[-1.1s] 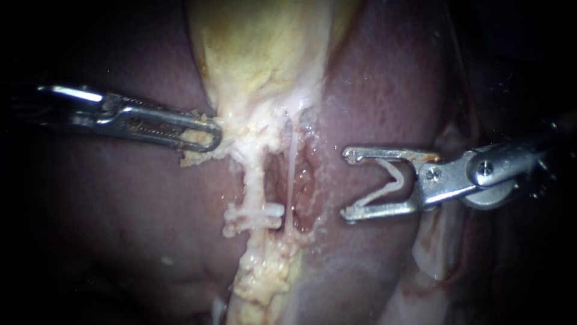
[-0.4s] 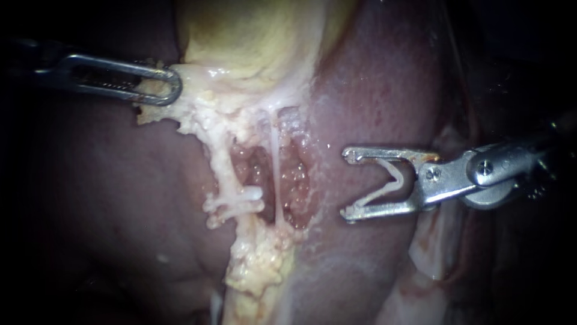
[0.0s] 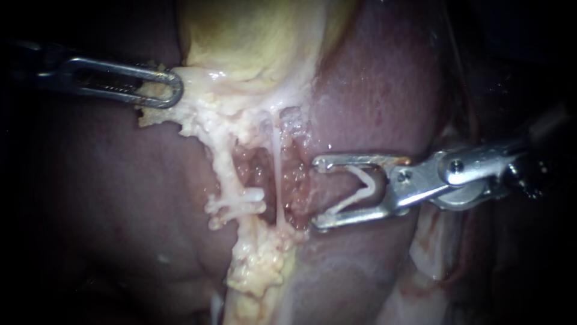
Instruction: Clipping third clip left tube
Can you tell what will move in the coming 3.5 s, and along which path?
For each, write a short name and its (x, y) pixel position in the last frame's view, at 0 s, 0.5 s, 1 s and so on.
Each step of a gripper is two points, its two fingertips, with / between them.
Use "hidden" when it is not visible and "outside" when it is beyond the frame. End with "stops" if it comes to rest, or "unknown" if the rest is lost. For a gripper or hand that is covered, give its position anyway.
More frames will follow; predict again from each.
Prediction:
white surgical clip: (351, 190) (306, 187) (287, 188) (263, 189) (237, 182) (229, 175) (220, 168) (215, 164)
right gripper: (314, 162)/(313, 223) (273, 163)/(269, 216) (254, 169)/(255, 218) (228, 170)/(232, 219) (205, 163)/(205, 207) (196, 161)/(196, 193) (187, 160)/(188, 179) (182, 159)/(183, 171)

